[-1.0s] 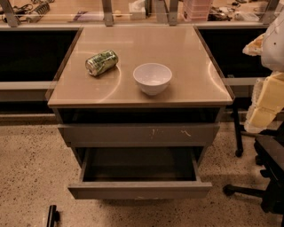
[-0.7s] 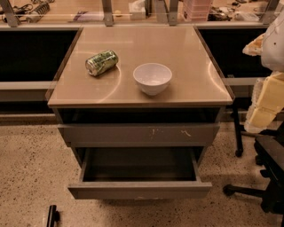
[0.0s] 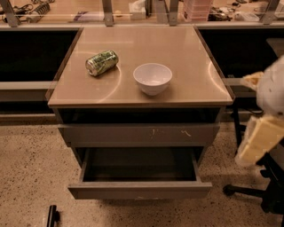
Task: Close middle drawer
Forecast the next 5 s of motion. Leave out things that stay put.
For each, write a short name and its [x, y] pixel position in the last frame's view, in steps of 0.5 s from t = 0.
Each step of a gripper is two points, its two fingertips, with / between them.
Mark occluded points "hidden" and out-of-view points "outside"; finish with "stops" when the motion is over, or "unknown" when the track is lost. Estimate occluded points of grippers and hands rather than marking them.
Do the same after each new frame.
robot gripper: [241, 82]/[241, 163] [234, 120]/[225, 183] [225, 143]/[217, 176] [221, 155]/[219, 164] [219, 160]/[219, 164] [215, 170]/[215, 173] [210, 180]/[211, 183] [207, 185]/[207, 188] [206, 189]/[207, 192] [205, 199]/[205, 202] [200, 199]/[201, 202]

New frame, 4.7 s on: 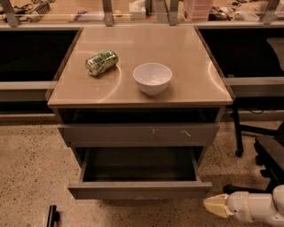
gray drawer: [140, 173] [140, 173] [140, 171] [140, 167] [140, 164] [140, 159] [140, 156] stops
robot gripper: [204, 201]/[204, 204] [198, 198]/[199, 201] [195, 192]/[196, 195] [193, 184]/[194, 187] [192, 178]/[193, 182] [191, 173]/[192, 176] [191, 169]/[192, 172] [191, 168]/[192, 171] [194, 173]/[195, 176] [195, 179]/[196, 182] [195, 180]/[196, 183]

